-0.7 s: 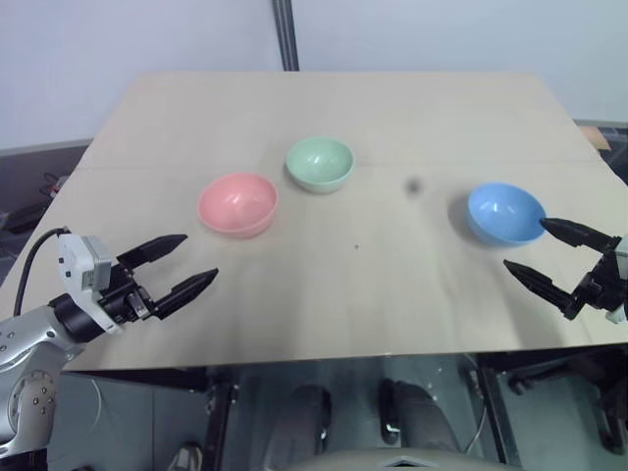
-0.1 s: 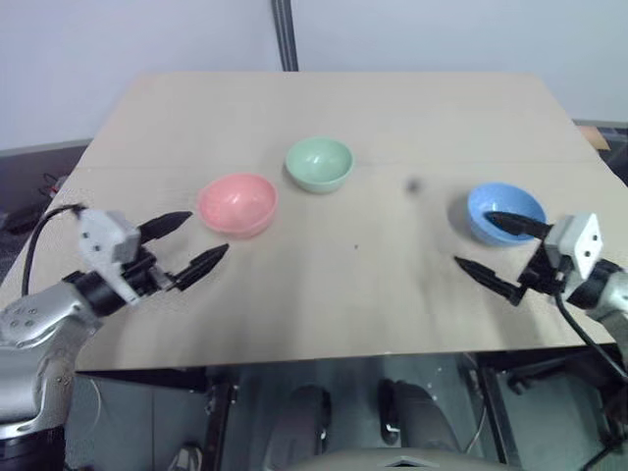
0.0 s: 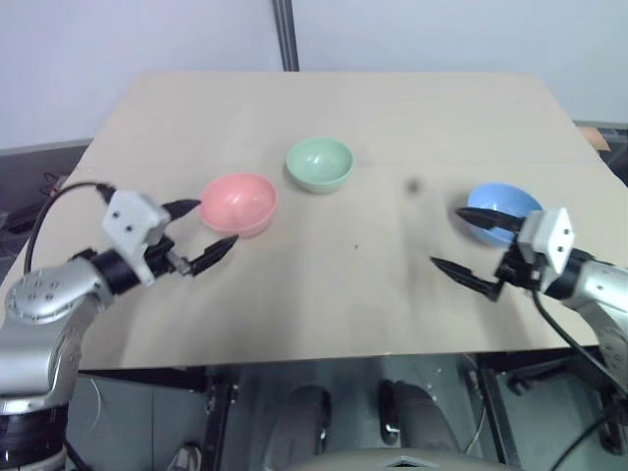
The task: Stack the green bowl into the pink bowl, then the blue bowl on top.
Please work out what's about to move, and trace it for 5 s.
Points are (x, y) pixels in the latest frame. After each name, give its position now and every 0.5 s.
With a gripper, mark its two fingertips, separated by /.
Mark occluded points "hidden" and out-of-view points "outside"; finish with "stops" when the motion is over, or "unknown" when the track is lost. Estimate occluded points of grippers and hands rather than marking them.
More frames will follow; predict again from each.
pink bowl: (237, 205) (270, 214) (303, 223) (349, 234) (355, 235) stops
green bowl: (320, 164) (320, 164) (320, 164) (320, 164) (320, 164) (322, 158) (344, 156) (355, 199) (353, 230) stops
blue bowl: (507, 213) (507, 213) (507, 213) (507, 213) (507, 213) (507, 213) (507, 213) (507, 213) (508, 210) (471, 191) (380, 187)
left gripper: (201, 201)/(238, 235) (251, 227)/(271, 247) (300, 252)/(303, 259) (349, 248)/(343, 283) (292, 163)/(297, 202) (301, 162)/(305, 184) (334, 186)/(336, 195) (338, 191)/(338, 223) (324, 203)/(324, 252) (299, 218)/(307, 262) (281, 214)/(296, 249)
right gripper: (454, 211)/(430, 258) (439, 207)/(412, 254) (423, 203)/(394, 249) (432, 204)/(401, 247) (423, 198)/(394, 243) (436, 202)/(403, 244) (454, 206)/(417, 245) (475, 205)/(437, 238) (487, 210)/(458, 229) (451, 209)/(436, 216) (370, 215)/(357, 228)

